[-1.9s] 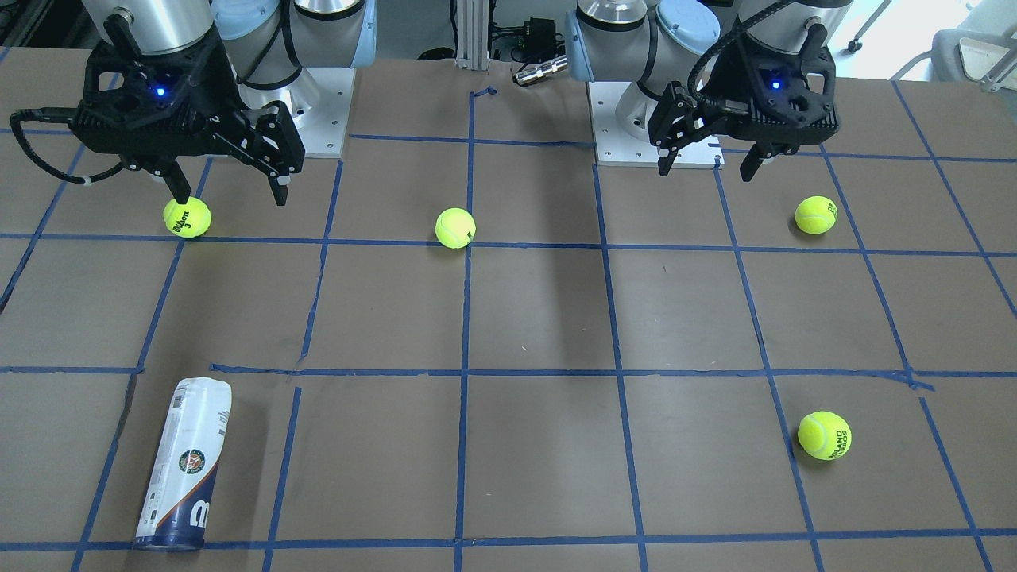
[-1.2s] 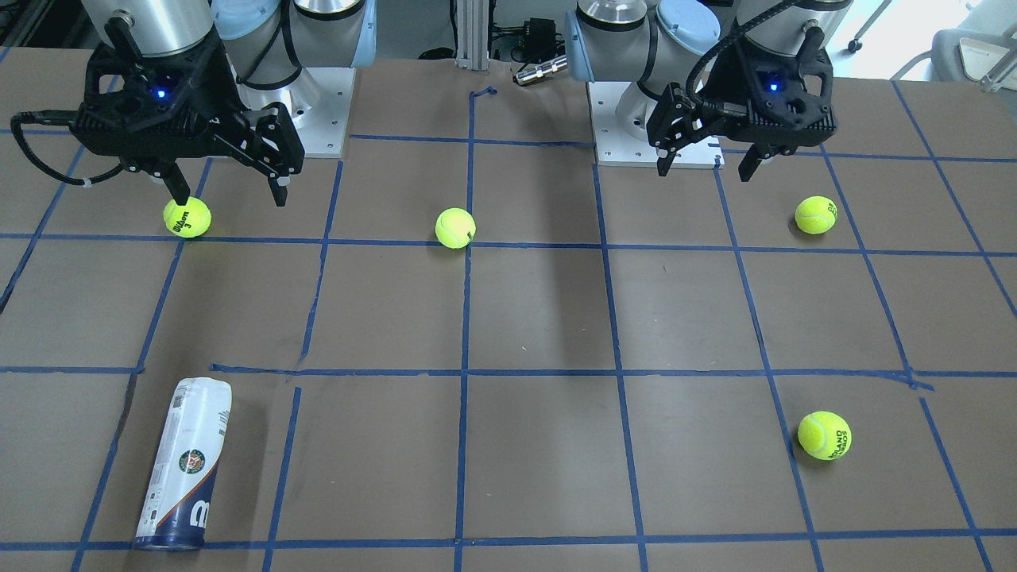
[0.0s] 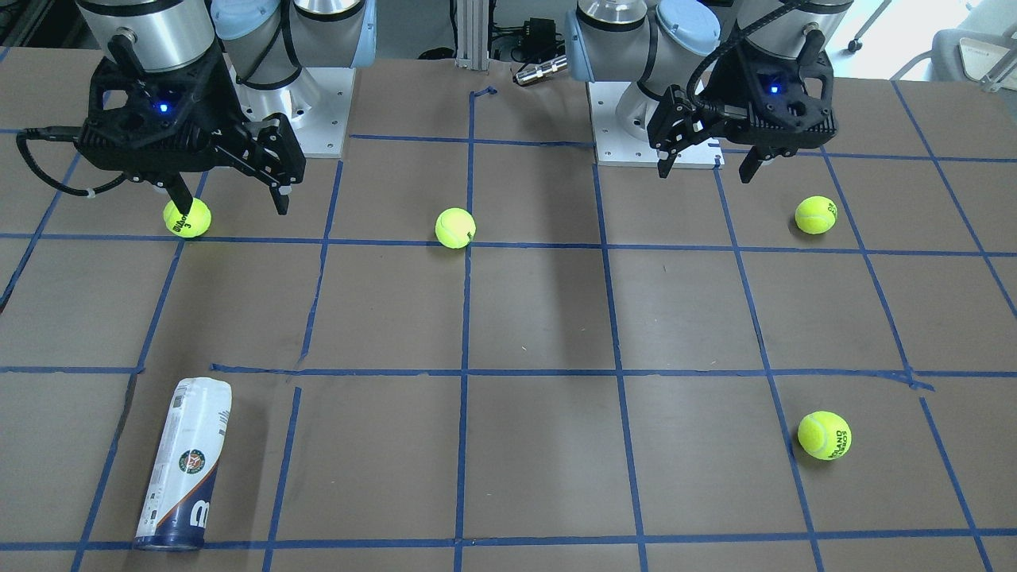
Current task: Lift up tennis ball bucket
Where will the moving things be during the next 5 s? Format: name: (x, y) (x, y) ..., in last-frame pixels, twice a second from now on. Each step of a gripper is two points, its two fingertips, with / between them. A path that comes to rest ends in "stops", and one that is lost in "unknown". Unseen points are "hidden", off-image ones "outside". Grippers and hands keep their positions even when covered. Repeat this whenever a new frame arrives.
white and blue tennis ball can: (186, 462) (186, 462) (186, 462) (186, 462) (186, 462) (186, 462) (186, 462) (186, 462) (185, 463) (185, 464) (221, 459)
robot's right gripper: (282, 210)/(193, 209) (270, 238)/(184, 236) (229, 335)/(147, 330) (217, 423)/(141, 418) (208, 462)/(135, 462) (210, 468)/(141, 472) (220, 468)/(152, 472) (227, 465)/(162, 469) (226, 468)/(162, 472) (220, 471)/(169, 475) (243, 467)/(188, 476)

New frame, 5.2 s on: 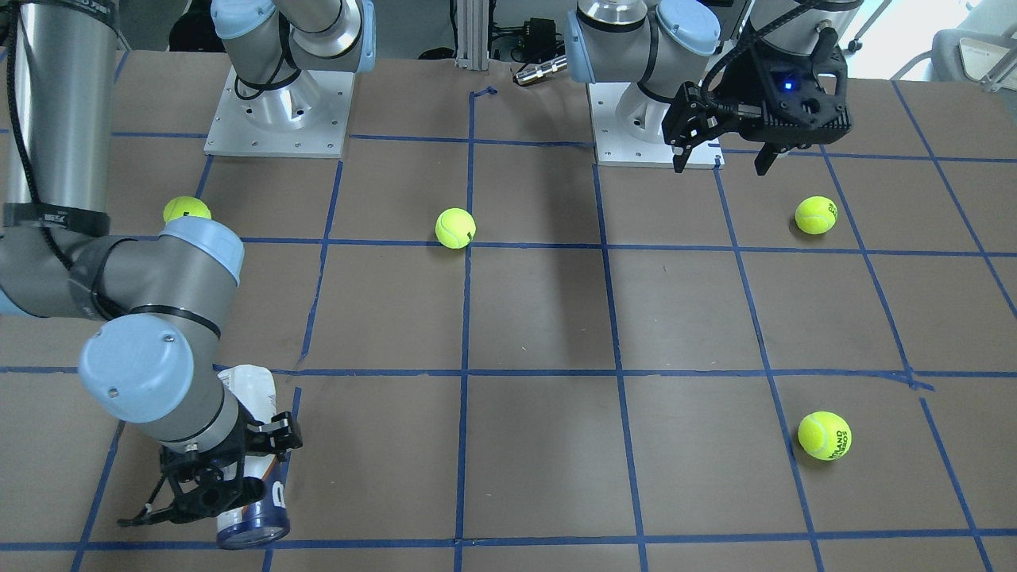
white and blue tennis ball can: (251, 454) (321, 444) (403, 419) (463, 390) (509, 368) (546, 356) (559, 358) (558, 360) (559, 368) (562, 381) (564, 386)
robot's left gripper: (756, 171)/(681, 169) (795, 168)/(718, 172) (817, 168)/(741, 173) (822, 167)/(746, 173) (823, 164)/(747, 171) (824, 163)/(748, 169) (822, 163)/(747, 169) (822, 163)/(746, 169) (822, 163)/(747, 170) (819, 164)/(745, 170) (794, 187)/(723, 190)
robot's right gripper: (280, 457)/(225, 472) (353, 436)/(305, 462) (430, 404)/(391, 437) (481, 378)/(457, 419) (513, 355)/(510, 398) (553, 341)/(566, 380) (559, 346)/(573, 384) (555, 342)/(567, 381) (552, 335)/(566, 383) (537, 339)/(545, 392) (462, 322)/(450, 386)

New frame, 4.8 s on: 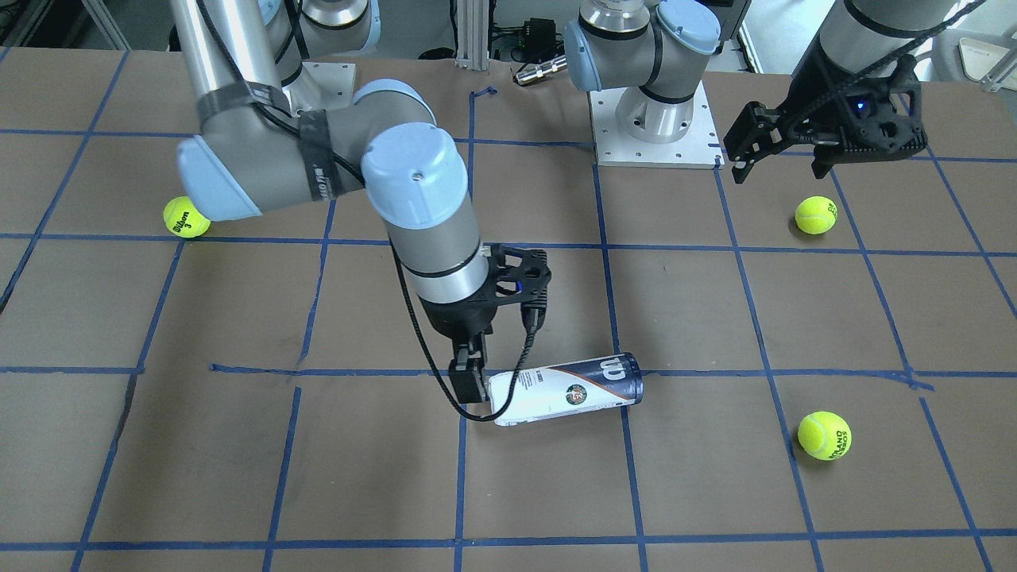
white and blue tennis ball can: (564, 389) (563, 381) (563, 381) (563, 381) (564, 383) (564, 383) (564, 383) (563, 384) (562, 385) (565, 387) (588, 395)
robot's left gripper: (808, 175)/(736, 180) (767, 223)/(701, 222) (720, 282)/(666, 274) (692, 333)/(648, 326) (655, 346)/(618, 340) (639, 360)/(606, 355) (627, 367)/(596, 362) (616, 369)/(595, 366) (608, 371)/(603, 372) (595, 374)/(593, 375) (602, 368)/(602, 368)
robot's right gripper: (487, 333)/(483, 394) (432, 296)/(406, 361) (359, 260)/(299, 319) (275, 210)/(196, 259) (258, 171)/(166, 196) (294, 161)/(203, 171) (293, 171)/(204, 174) (285, 176)/(198, 175) stops

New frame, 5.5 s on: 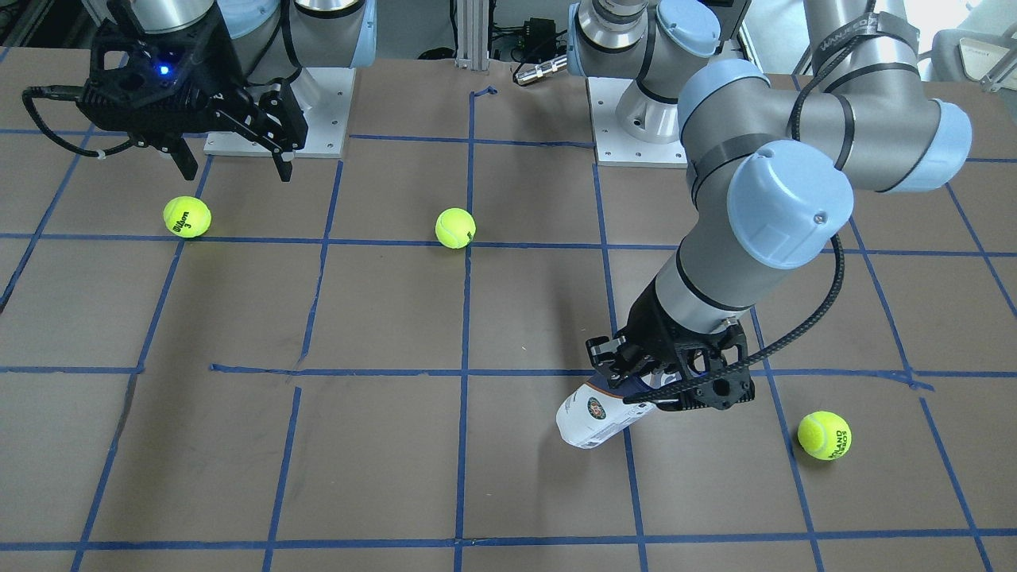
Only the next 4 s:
robot's left gripper: (612, 383)/(612, 383) (594, 400)/(594, 400) (596, 402)/(593, 402) (621, 393)/(566, 396) (627, 357)/(550, 356) (726, 307)/(648, 313) (797, 253)/(715, 258) (788, 217)/(708, 221) (772, 210)/(693, 206)

